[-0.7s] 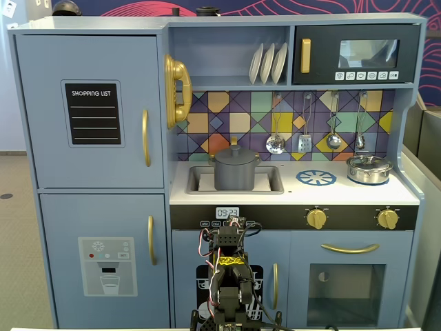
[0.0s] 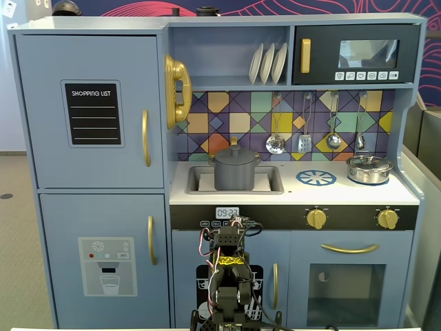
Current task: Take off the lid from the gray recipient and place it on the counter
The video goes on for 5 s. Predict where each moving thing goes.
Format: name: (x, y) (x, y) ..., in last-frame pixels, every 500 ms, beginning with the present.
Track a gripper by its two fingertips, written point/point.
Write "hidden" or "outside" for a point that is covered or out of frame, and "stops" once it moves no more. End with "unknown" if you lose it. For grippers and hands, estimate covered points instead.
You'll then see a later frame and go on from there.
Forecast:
gray pot lid: (235, 155) (235, 155) (235, 155) (235, 155) (235, 155) (235, 155) (235, 155) (242, 150) (248, 144) (263, 149) (284, 160)
black robot gripper: (228, 237)/(236, 238) (228, 207)/(239, 208) (228, 178)/(242, 178) (228, 149)/(245, 148) (228, 151)/(245, 150) (229, 150)/(243, 149) (231, 150)/(239, 149) (237, 144)/(245, 144) (243, 139)/(252, 139) (258, 143)/(266, 144) (279, 155)/(287, 155)

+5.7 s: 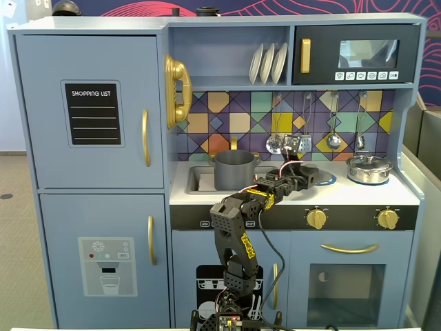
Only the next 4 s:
gray pot lid: (312, 177) (310, 186) stops
black robot gripper: (307, 170)/(315, 172) (306, 179)/(314, 181) (304, 179)/(316, 182) (299, 176)/(314, 179) (269, 185)/(283, 188) (227, 218)/(235, 219) (226, 242)/(233, 243) (228, 239)/(234, 240) (228, 239)/(234, 240)

